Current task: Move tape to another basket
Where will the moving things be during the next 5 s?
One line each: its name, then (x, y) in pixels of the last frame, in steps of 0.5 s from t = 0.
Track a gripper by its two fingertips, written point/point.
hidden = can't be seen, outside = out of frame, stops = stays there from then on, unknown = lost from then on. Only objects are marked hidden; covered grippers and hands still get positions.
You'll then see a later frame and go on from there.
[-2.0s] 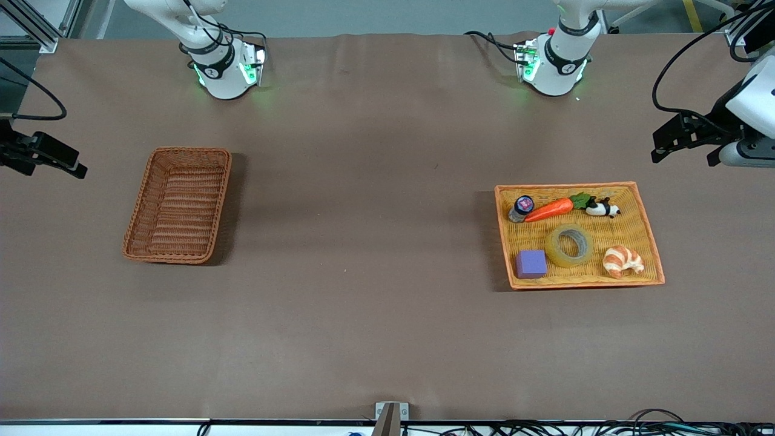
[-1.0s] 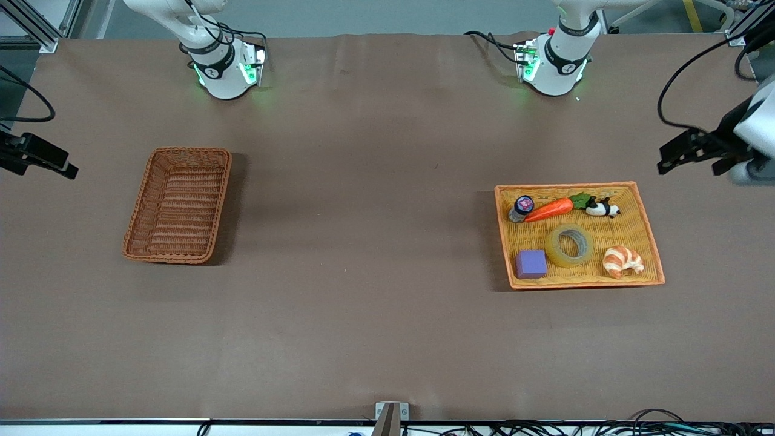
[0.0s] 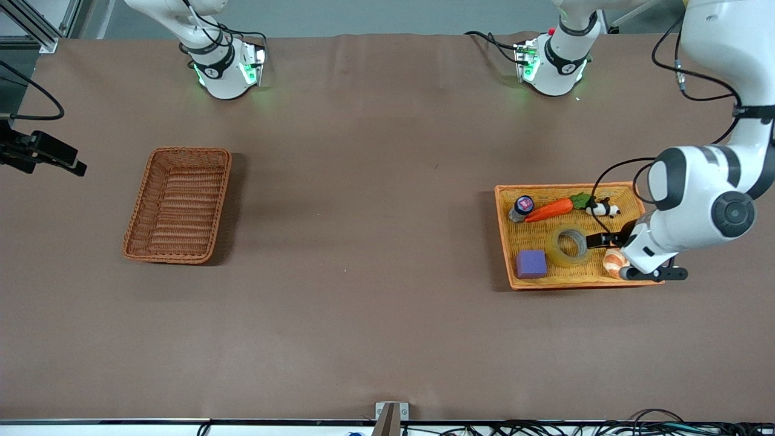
yellow tape roll: (569, 246) (569, 246) (569, 248) (571, 245) (507, 227) (430, 212) (376, 212) (353, 222) stops
robot's left gripper: (589, 245)/(624, 245) (574, 253)/(601, 252) (581, 251)/(589, 251) (599, 249)/(607, 249) (521, 230)/(530, 229) (441, 206)/(449, 206) (379, 208)/(387, 209) (359, 223)/(372, 224) (380, 237)/(416, 234) (462, 247)/(502, 243) (543, 227)/(589, 226)
robot's right gripper: (35, 168)/(82, 171) (35, 169)/(83, 171) (35, 168)/(83, 171) (35, 168)/(83, 171) (35, 168)/(83, 171) (35, 168)/(82, 171) (35, 168)/(82, 171) (35, 168)/(83, 171) (40, 170)/(88, 172) (168, 206)/(213, 202) (284, 235)/(320, 231)

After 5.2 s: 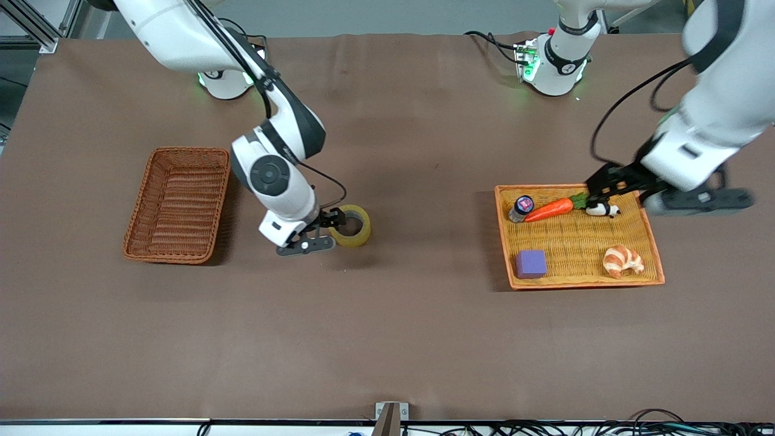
yellow tape roll: (350, 225) (350, 225) (345, 225) (292, 219) (239, 214) (208, 209) (199, 206) (191, 202) stops
robot's left gripper: (591, 204)/(638, 203) (638, 175)/(687, 174) (639, 174)/(688, 173) stops
robot's right gripper: (302, 233)/(336, 227) (318, 232)/(349, 225) (326, 227)/(352, 220) (331, 226)/(338, 224) (264, 225)/(273, 224) (142, 205)/(151, 204) (160, 201)/(168, 199) (165, 203)/(173, 202) (137, 207)/(166, 202) (81, 214)/(126, 210) (23, 183)/(76, 181)

